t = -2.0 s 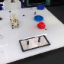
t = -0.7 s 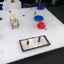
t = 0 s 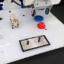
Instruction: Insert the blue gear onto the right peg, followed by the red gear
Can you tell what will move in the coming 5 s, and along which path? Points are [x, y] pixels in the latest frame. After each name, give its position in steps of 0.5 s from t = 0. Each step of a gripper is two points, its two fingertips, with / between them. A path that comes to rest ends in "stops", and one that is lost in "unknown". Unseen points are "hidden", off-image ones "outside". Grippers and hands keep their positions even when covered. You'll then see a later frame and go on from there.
blue gear: [39, 18] [39, 18] [39, 18] [39, 19] [41, 16] [42, 15] [45, 15] [47, 20] [47, 28] [45, 34] [43, 36]
gripper: [31, 17]/[45, 16] [29, 22]/[42, 21] [29, 22]/[42, 21] [32, 22]/[40, 21] [33, 19]/[42, 18] [34, 17]/[44, 16] [36, 16]/[48, 15] [37, 21]/[51, 20] [37, 30]/[51, 29] [33, 38]/[48, 36] [31, 40]/[45, 38]

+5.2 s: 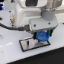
blue gear: [43, 36] [42, 36] [41, 36] [40, 36] [40, 36] [41, 35] [40, 35] [40, 36] [41, 35] [40, 37] [40, 38]
gripper: [31, 40]/[45, 38] [30, 40]/[45, 38] [29, 39]/[44, 37] [28, 40]/[42, 38] [28, 40]/[43, 38] [28, 36]/[44, 35] [28, 40]/[42, 38] [28, 40]/[42, 38] [29, 37]/[44, 36] [28, 41]/[42, 40] [28, 46]/[42, 44]

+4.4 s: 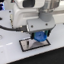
blue gear: [40, 36] [40, 38] [40, 39] [40, 41] stops
red gear: hidden hidden hidden hidden [41, 25] [41, 25] [41, 25] [42, 25] [44, 24] [46, 21] [46, 22]
gripper: [28, 40]/[43, 38] [28, 45]/[42, 43] [29, 46]/[43, 44] [30, 39]/[50, 36] [30, 28]/[48, 26] [31, 25]/[47, 24] [31, 30]/[47, 28] [32, 30]/[47, 28] [37, 29]/[44, 28] [40, 23]/[48, 22] [39, 23]/[48, 22]

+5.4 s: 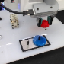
red gear: [45, 24] [43, 29] [44, 35] [43, 34] [43, 34] [42, 35] [42, 34] [42, 35] [42, 35] [42, 34] [41, 37]
gripper: [37, 26]/[46, 25] [34, 31]/[44, 30] [34, 39]/[45, 37] [34, 41]/[44, 39] [34, 38]/[44, 37] [32, 39]/[43, 38] [32, 39]/[43, 37] [33, 37]/[43, 36] [32, 39]/[42, 38] [32, 38]/[43, 36] [31, 41]/[41, 40]

